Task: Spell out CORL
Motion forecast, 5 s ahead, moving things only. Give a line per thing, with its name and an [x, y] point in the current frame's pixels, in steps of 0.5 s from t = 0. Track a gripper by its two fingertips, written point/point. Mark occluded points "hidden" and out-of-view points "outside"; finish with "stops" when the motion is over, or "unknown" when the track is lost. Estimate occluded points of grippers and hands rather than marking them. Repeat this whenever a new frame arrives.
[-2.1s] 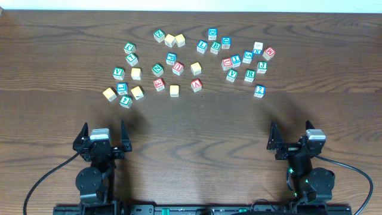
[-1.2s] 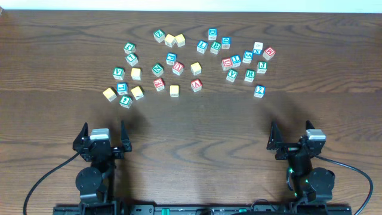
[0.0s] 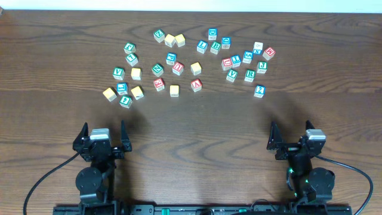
robot's left gripper: [89, 124]/[122, 122] [89, 124]/[122, 122] [89, 124]/[122, 122] [88, 124]/[121, 121] [90, 123]/[123, 122] [93, 96]/[126, 99] [85, 71]/[121, 76] [87, 75]/[123, 79] [87, 75]/[123, 79] [87, 75]/[123, 79] [88, 73]/[122, 75]
robot's right gripper: [274, 122]/[305, 121] [274, 122]/[305, 121] [274, 122]/[305, 121] [274, 122]/[305, 121] [274, 122]/[305, 121] [274, 122]/[305, 121] [274, 122]/[305, 121] [274, 122]/[305, 121] [275, 120]/[306, 119] [273, 114]/[305, 111] [272, 83]/[305, 79]

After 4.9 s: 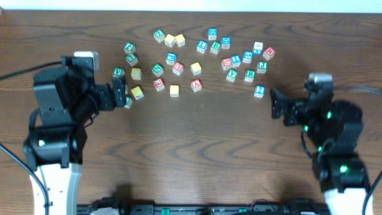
robot's left gripper: [89, 76]/[123, 78] [88, 71]/[122, 72] [90, 66]/[123, 66] [91, 59]/[124, 58] [106, 48]/[134, 47] [115, 51]/[135, 50] [122, 63]/[141, 62] [125, 67]/[141, 66] [126, 68]/[141, 67] [130, 70]/[144, 70] [133, 74]/[142, 73]
robot's right gripper: [272, 89]/[305, 85] [261, 68]/[290, 63] [253, 62]/[279, 57] [253, 54]/[280, 48] [253, 52]/[279, 49] [253, 58]/[280, 56] [253, 60]/[280, 59] stops

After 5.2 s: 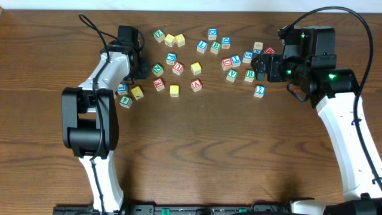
robot's left gripper: [133, 73]/[141, 73] [131, 66]/[139, 66] [134, 73]/[143, 73] [168, 90]/[177, 91] [183, 101]/[191, 102] [184, 106]/[191, 108] [182, 106]/[190, 107] [182, 106]/[190, 107] [183, 98]/[194, 100] [172, 83]/[181, 83] [171, 82]/[180, 83]

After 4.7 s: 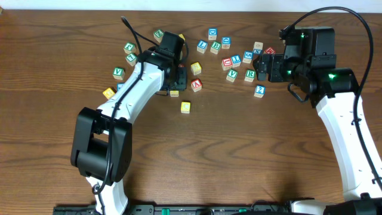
robot's left gripper: [172, 83]/[181, 83] [170, 82]/[179, 83] [149, 76]/[159, 76] [133, 63]/[144, 64] [111, 66]/[127, 64] [109, 66]/[127, 64] [109, 66]/[127, 64] [109, 66]/[127, 64] [101, 67]/[119, 64] [90, 70]/[108, 66] [90, 71]/[108, 67]
robot's right gripper: [254, 62]/[283, 62] [251, 65]/[279, 65] [249, 64]/[277, 64] [241, 50]/[268, 50] [234, 41]/[259, 42] [218, 46]/[242, 46] [201, 48]/[224, 47] [200, 47]/[223, 46] [178, 53]/[199, 53] [164, 72]/[181, 71] [167, 80]/[180, 79]

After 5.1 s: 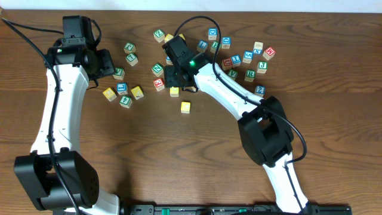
yellow letter O block: [174, 91] [174, 91] [174, 91] [174, 91] [174, 91] [174, 91] [175, 91] [179, 90] [189, 90] stops
robot's right gripper: [167, 80]/[180, 79] [168, 84]/[181, 84] [170, 85]/[180, 85] [168, 86]/[178, 85] [169, 87]/[178, 86] [169, 87]/[178, 86] [169, 89]/[176, 89] [173, 89]/[180, 88] [189, 83]/[198, 79] [182, 88]/[193, 87] [185, 87]/[197, 89]

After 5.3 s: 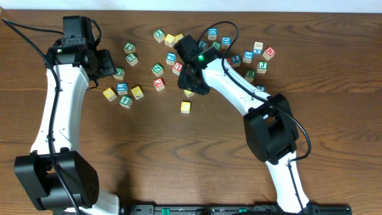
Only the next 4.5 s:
yellow letter O block: [189, 91] [189, 91] [189, 92] [194, 93] [196, 97] [198, 101] stops
robot's right gripper: [185, 86]/[196, 90] [184, 88]/[194, 92] [185, 92]/[193, 92] [191, 94]/[200, 91] [200, 96]/[207, 94] [200, 102]/[204, 101] [197, 106]/[203, 105] stops

